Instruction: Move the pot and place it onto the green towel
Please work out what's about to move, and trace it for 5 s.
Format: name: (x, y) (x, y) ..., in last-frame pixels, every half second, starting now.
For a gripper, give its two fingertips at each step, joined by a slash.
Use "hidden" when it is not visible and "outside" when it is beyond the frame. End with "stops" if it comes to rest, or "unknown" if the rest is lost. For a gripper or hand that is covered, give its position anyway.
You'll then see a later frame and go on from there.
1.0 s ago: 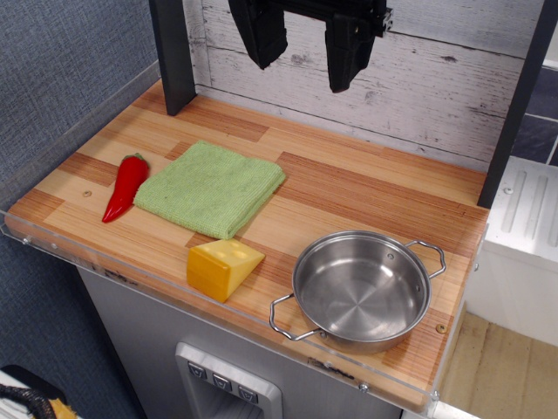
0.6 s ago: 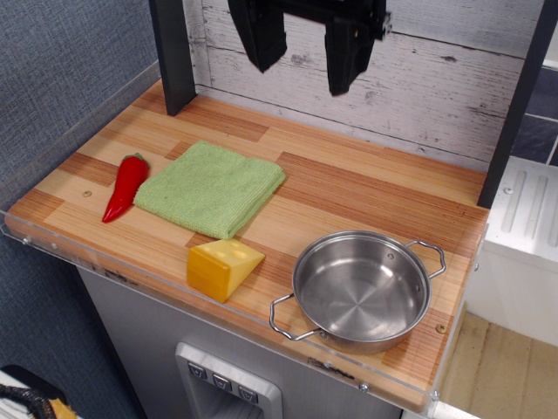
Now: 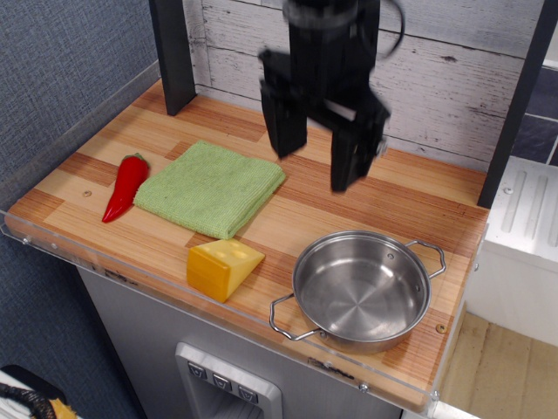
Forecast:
silver pot: (360, 292) (360, 292) (360, 292) (359, 300) (366, 257) (316, 201) (237, 151) (214, 163) (209, 171) (202, 173) (201, 176)
black robot gripper: (284, 156)/(340, 190) (285, 213)/(325, 251) (293, 252)/(321, 283) (302, 270)/(317, 284) (304, 245)/(318, 253) (256, 203)/(269, 210) (180, 157)/(194, 162) (162, 164)/(176, 169) (160, 169)/(173, 175) (152, 172)/(165, 177) (145, 170)/(167, 175)

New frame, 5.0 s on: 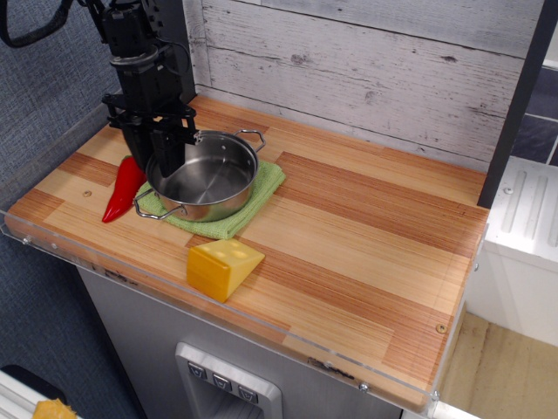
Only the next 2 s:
black robot gripper: (145, 170)/(167, 175) (119, 128)/(164, 141) (178, 99)/(229, 118) (275, 134)/(327, 160) (341, 179)/(397, 207)

